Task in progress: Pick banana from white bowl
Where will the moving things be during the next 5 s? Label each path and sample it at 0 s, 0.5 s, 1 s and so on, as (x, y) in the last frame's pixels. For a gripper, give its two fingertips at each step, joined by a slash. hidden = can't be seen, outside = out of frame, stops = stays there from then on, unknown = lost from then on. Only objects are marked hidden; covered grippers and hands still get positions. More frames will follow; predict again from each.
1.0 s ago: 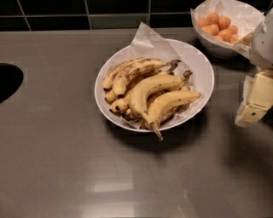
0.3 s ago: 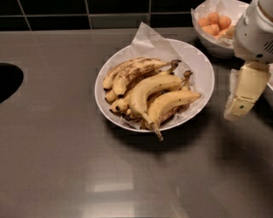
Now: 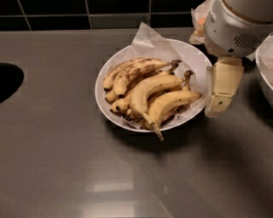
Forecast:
curved yellow banana: (148, 90) (148, 90) (148, 90) (148, 90) (148, 90) (149, 92) (149, 94) stops
robot gripper with cream fingers: (192, 41)/(212, 115) (172, 59)/(189, 112) (161, 67)/(178, 111) (156, 70)/(173, 111) (151, 73)/(168, 111) (150, 77)/(165, 111) (148, 80)/(163, 110) (147, 83)/(160, 110) (145, 82)/(159, 108) (145, 82)/(157, 105) (146, 84)/(156, 103)

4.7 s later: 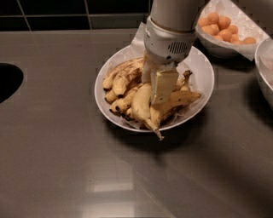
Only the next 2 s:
curved yellow banana: (150, 96) (150, 96) (148, 95) (146, 94) (144, 92)
robot gripper with cream fingers: (146, 84)/(157, 103) (146, 85)/(156, 102) (146, 84)/(155, 100) (145, 82)/(154, 97) (145, 80)/(154, 95)

